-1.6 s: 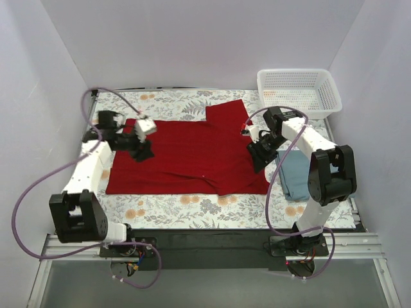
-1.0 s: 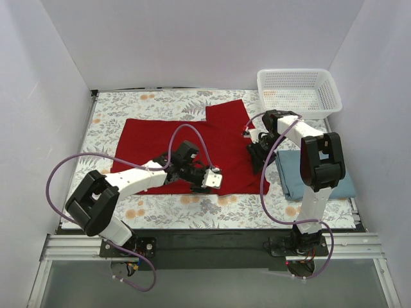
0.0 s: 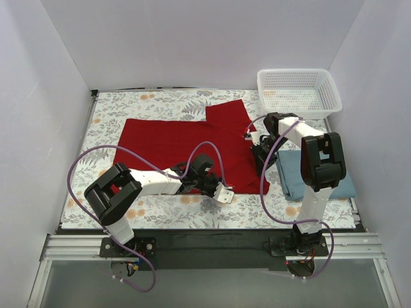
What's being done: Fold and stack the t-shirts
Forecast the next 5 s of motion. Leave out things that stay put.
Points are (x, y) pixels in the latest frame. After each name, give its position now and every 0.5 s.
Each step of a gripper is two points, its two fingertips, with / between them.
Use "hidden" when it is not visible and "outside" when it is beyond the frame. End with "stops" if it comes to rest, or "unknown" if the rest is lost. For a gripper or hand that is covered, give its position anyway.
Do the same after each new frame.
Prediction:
red t-shirt: (192, 155) (192, 154) (192, 154) (192, 154) (192, 154) (192, 154) (192, 154) (190, 157) (185, 164) stops
robot's left gripper: (225, 191)/(224, 192) (222, 170)/(222, 171) (215, 152)/(215, 153) (212, 149)/(212, 150) (210, 146)/(211, 147) (203, 139)/(205, 145) (144, 139)/(149, 141) (133, 166)/(135, 166) (123, 174)/(125, 174) (113, 129)/(122, 131) (112, 123)/(122, 123)
robot's right gripper: (258, 175)/(258, 175) (252, 159)/(252, 159) (249, 149)/(249, 149) (245, 140)/(245, 140) (243, 138)/(243, 138) (241, 139)/(245, 137) (246, 147)/(250, 144) (252, 175)/(254, 173) (248, 189)/(250, 186) (239, 119)/(246, 113) (236, 122)/(244, 118)

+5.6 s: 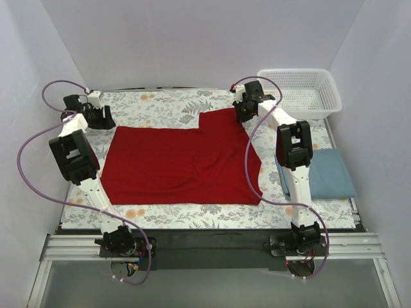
red t-shirt: (185, 164) (188, 159) (190, 157) (190, 157) (190, 156) (191, 154) (191, 154) (189, 156) (188, 160) (187, 168) (187, 169)
robot's left gripper: (105, 124)/(116, 124) (110, 124)/(118, 126) (118, 121)/(124, 125) (125, 121)/(130, 125) (130, 122)/(131, 123) (128, 118)/(129, 119) (126, 118)/(126, 119) (118, 120)/(118, 121) (113, 134)/(113, 134) (115, 147)/(116, 148) (117, 157)/(118, 158)
robot's right gripper: (238, 122)/(238, 122) (240, 114)/(240, 114) (242, 111)/(242, 111) (242, 111)/(242, 111) (242, 111)/(242, 111) (242, 101)/(242, 101) (243, 103)/(243, 103) (248, 104)/(248, 104) (253, 122)/(253, 122) (254, 146)/(254, 146) (256, 158)/(256, 158)

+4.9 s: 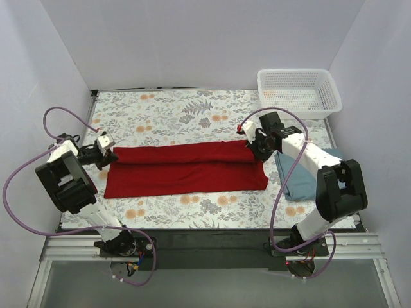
robot's left gripper: (118, 157)/(118, 158) (115, 154)/(115, 155) (114, 152)/(114, 153) (114, 159)/(115, 160) (110, 150)/(110, 151) (112, 159)/(114, 166) (170, 134)/(173, 142) (213, 147)/(218, 150) (215, 150)/(219, 152) stops
robot's right gripper: (256, 158)/(256, 158) (254, 147)/(254, 147) (257, 150)/(257, 150) (255, 162)/(255, 162) (254, 154)/(254, 154) (251, 170)/(256, 162) (254, 157)/(260, 152) (253, 172)/(259, 169) (251, 174)/(256, 173) (250, 173)/(254, 172) (252, 172)/(252, 172)

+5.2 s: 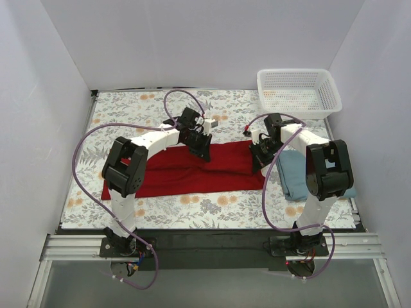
red t-shirt: (184, 169) (184, 169) (184, 169) (180, 164) (173, 155) (173, 150) (178, 151) (183, 162) (183, 161) (199, 151) (217, 143)
robot's left gripper: (210, 161)/(211, 161) (206, 169)/(207, 169) (172, 142)/(177, 144) (133, 164)/(137, 164) (128, 175)/(131, 175) (135, 164)/(138, 166) (138, 181)/(140, 183) (180, 185)/(182, 188) (159, 155)/(162, 156) (156, 157)/(159, 159) (155, 152)/(167, 164)
robot's right gripper: (253, 172)/(253, 172) (253, 177)/(258, 174) (244, 165)/(246, 163) (240, 173)/(242, 170) (229, 123)/(230, 121) (227, 108)/(234, 95) (228, 111)/(239, 96) (235, 132)/(242, 124) (209, 147)/(211, 144) (225, 134)/(226, 131) (233, 128)/(238, 114)

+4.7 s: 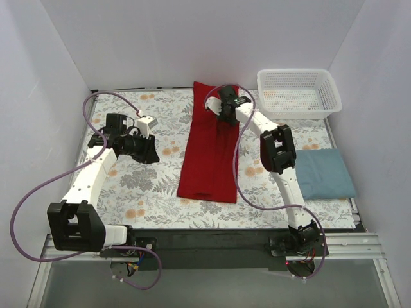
red t-shirt: (211, 144) (220, 143) (220, 143) (220, 143) (220, 143) (220, 144) (217, 155) (216, 147) (215, 139) (215, 135) (216, 134)
robot's left gripper: (156, 158)/(160, 160) (160, 146)/(170, 161) (193, 159)/(195, 179) (200, 195)/(198, 207) (200, 191)/(199, 202) (200, 198)/(199, 200) (196, 213)/(196, 215) (194, 184)/(194, 185) (195, 142)/(195, 143) (195, 134)/(195, 135) (195, 133)/(195, 134)
robot's right gripper: (233, 124)/(234, 120) (230, 122)/(236, 107) (234, 152)/(239, 130) (247, 200)/(244, 185) (247, 201)/(245, 193) (242, 196)/(242, 196) (241, 213)/(241, 213) (237, 186)/(237, 186) (237, 149)/(237, 149) (236, 137)/(236, 137) (234, 136)/(234, 136)

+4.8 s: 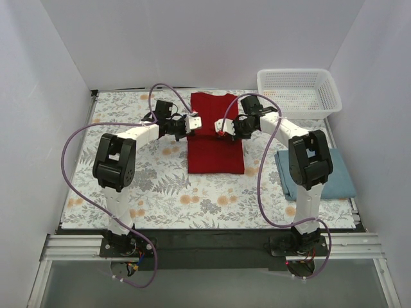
red t-shirt: (216, 134) (216, 133) (216, 133) (216, 134) (216, 134) (217, 135) (217, 135) (217, 135) (216, 136) (211, 140) (205, 158)
robot's left gripper: (195, 133)/(195, 134) (193, 129)/(195, 134) (189, 118)/(198, 127) (206, 168)/(214, 162) (195, 173)/(201, 164) (188, 157)/(193, 157) (195, 172)/(196, 178) (196, 169)/(197, 176) (194, 172)/(194, 174) (188, 158)/(188, 159) (180, 193)/(180, 195)
robot's right gripper: (235, 137)/(235, 137) (236, 139)/(235, 131) (233, 125)/(240, 109) (219, 167)/(227, 163) (224, 168)/(230, 169) (235, 159)/(240, 154) (241, 175)/(242, 168) (241, 176)/(241, 169) (240, 167)/(240, 167) (237, 152)/(237, 152) (237, 187)/(237, 187)

